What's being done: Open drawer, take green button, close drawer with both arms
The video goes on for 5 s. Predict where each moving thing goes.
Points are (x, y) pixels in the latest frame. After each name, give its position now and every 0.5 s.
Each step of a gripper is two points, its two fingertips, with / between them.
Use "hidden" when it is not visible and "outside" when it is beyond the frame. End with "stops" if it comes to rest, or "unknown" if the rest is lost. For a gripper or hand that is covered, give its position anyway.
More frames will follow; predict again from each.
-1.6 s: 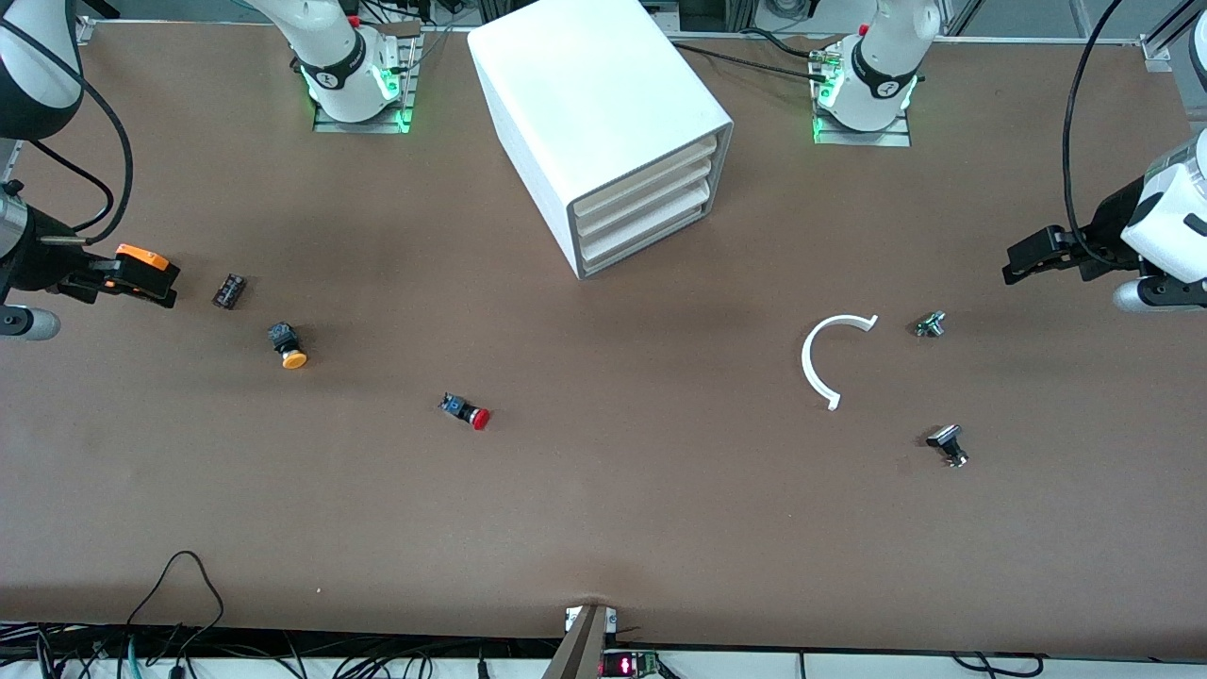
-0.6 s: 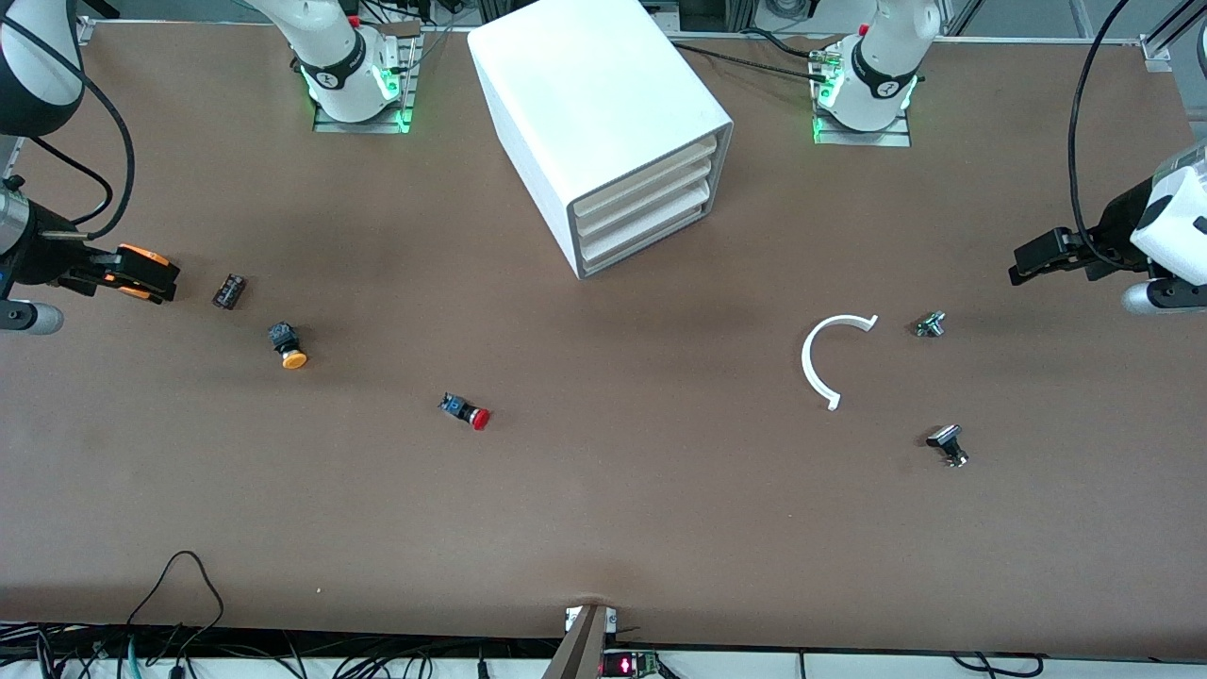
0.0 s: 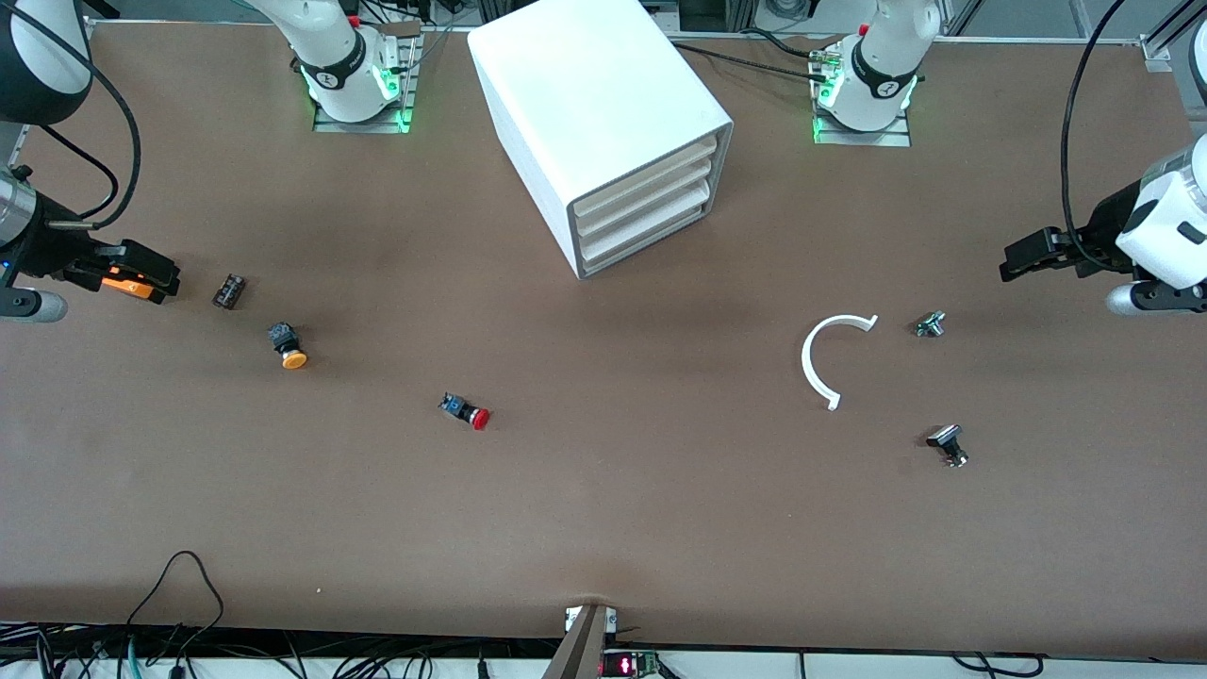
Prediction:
white drawer: (613, 191) (613, 191) (613, 191) (613, 191) (613, 191) (613, 191) (613, 191) (613, 191) (631, 214) (653, 243) (670, 266)
robot's left gripper: (1004, 274)/(1074, 271) (959, 280)/(1020, 279) (868, 287)/(917, 286) (781, 268)/(819, 273) (700, 255)/(724, 262) (670, 241)/(687, 253) (654, 220)/(669, 229) (646, 209)/(656, 216) (646, 211)/(649, 214) (669, 253)/(671, 255) (702, 315)/(706, 318)
robot's right gripper: (100, 285)/(172, 289) (102, 283)/(173, 286) (138, 291)/(208, 291) (184, 298)/(247, 293) (258, 306)/(322, 293) (306, 316)/(366, 292) (325, 327)/(378, 291) (330, 324)/(381, 285) (344, 329)/(392, 287) (354, 338)/(392, 304) (357, 358)/(401, 309)

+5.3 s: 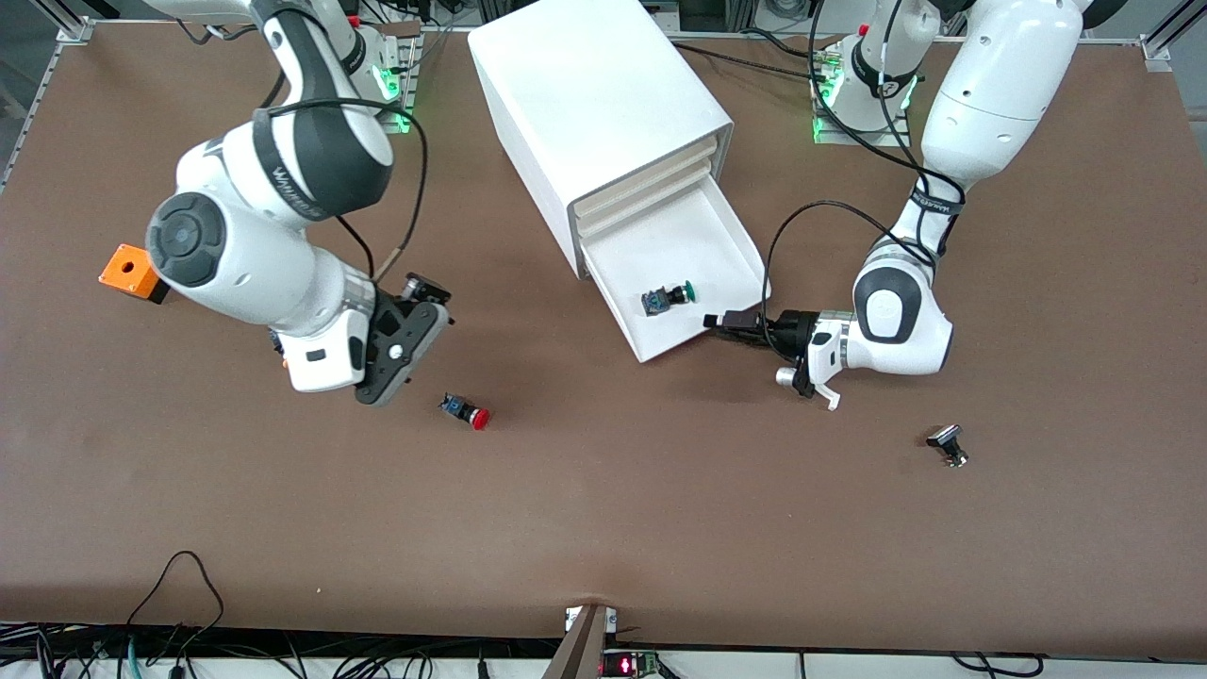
robot's left gripper: (704, 323)/(715, 332) (762, 347)/(793, 375) (931, 332)/(976, 369) (1022, 247)/(1090, 282) (1021, 253)/(1097, 270) (1021, 264)/(1095, 261) stops
robot's right gripper: (404, 375)/(445, 322) (501, 353)/(532, 296) (590, 301)/(608, 242) (644, 269)/(638, 215) (637, 303)/(625, 252) (648, 316)/(636, 269) (658, 322)/(645, 276) (661, 319)/(647, 275) (659, 312)/(650, 285) (660, 309)/(653, 289) (660, 291)/(652, 270)

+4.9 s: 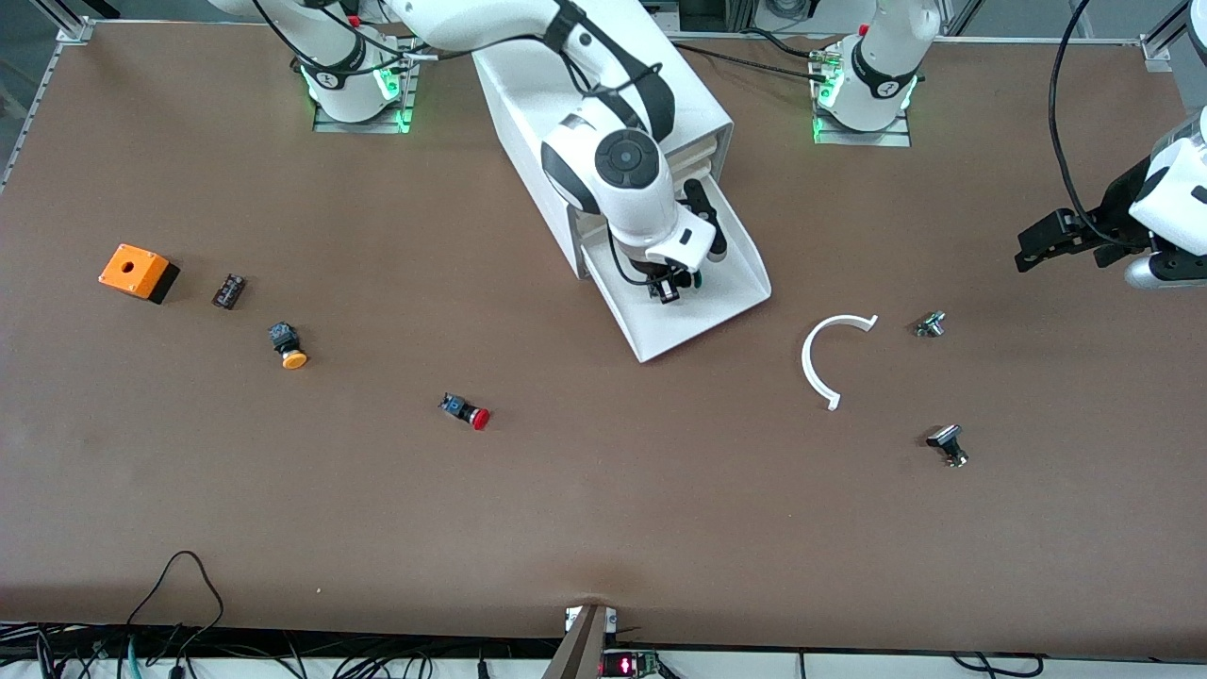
green push button: (673, 283) (625, 288) (541, 335) (437, 379) (389, 399) (370, 409) stops
white drawer: (671, 268) (671, 268) (671, 268) (671, 268) (671, 268) (671, 268) (671, 268) (659, 250) (633, 216) (613, 191) (613, 191)
robot's left gripper: (1020, 265)/(1094, 261) (1012, 265)/(1086, 262) (987, 284)/(1056, 282) (954, 306)/(1020, 301) (865, 342)/(920, 322) (770, 377)/(815, 352) (716, 373)/(757, 348) (675, 337)/(714, 313) (643, 262)/(686, 244) (632, 240)/(675, 221) (641, 253)/(683, 232)
robot's right gripper: (664, 294)/(657, 274) (610, 301)/(605, 277) (516, 346)/(519, 319) (411, 387)/(420, 363) (343, 419)/(353, 397) (349, 415)/(358, 395) (350, 428)/(374, 385) (354, 422)/(383, 374) (397, 402)/(437, 361) (382, 387)/(429, 357) (370, 369)/(421, 355)

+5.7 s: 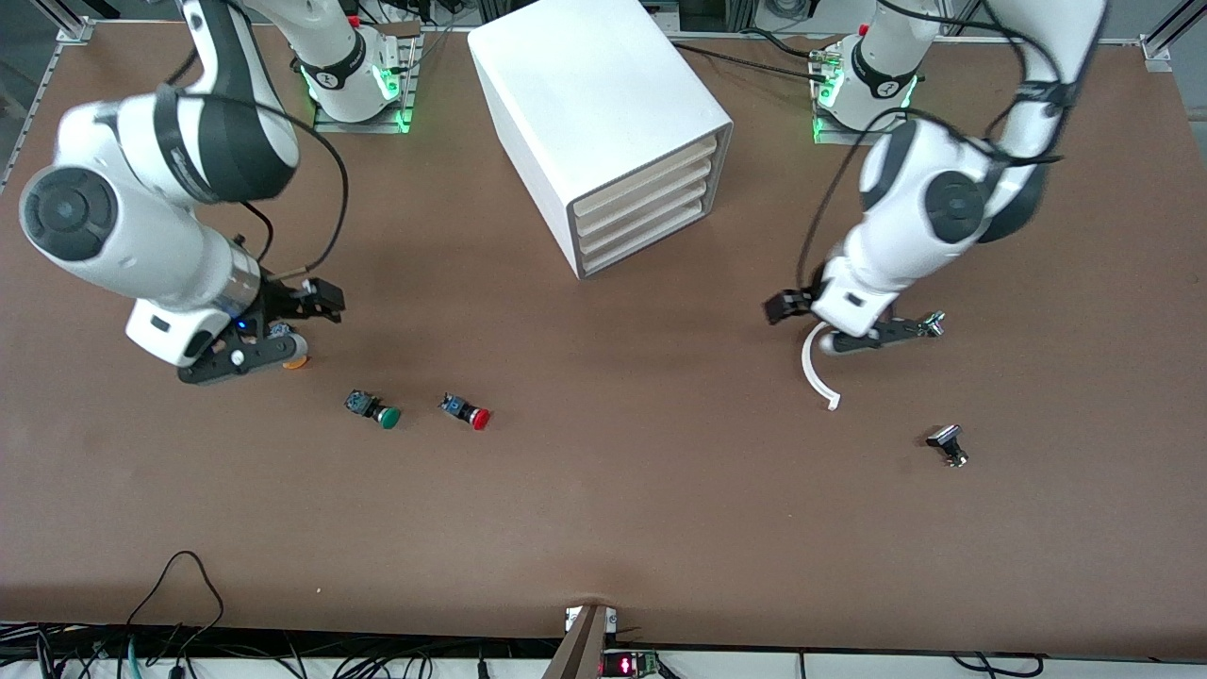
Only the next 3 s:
robot's left gripper: (772, 319)/(822, 310) (890, 302)/(953, 300) (972, 259)/(1046, 255) (1024, 252)/(1099, 245) (1030, 245)/(1107, 239) (1035, 246)/(1113, 240) (1046, 253)/(1125, 246)
robot's right gripper: (268, 334)/(332, 317) (128, 306)/(204, 300) (86, 254)/(165, 253) (81, 246)/(158, 249) (4, 217)/(86, 222) (72, 239)/(153, 244) (74, 237)/(150, 244)

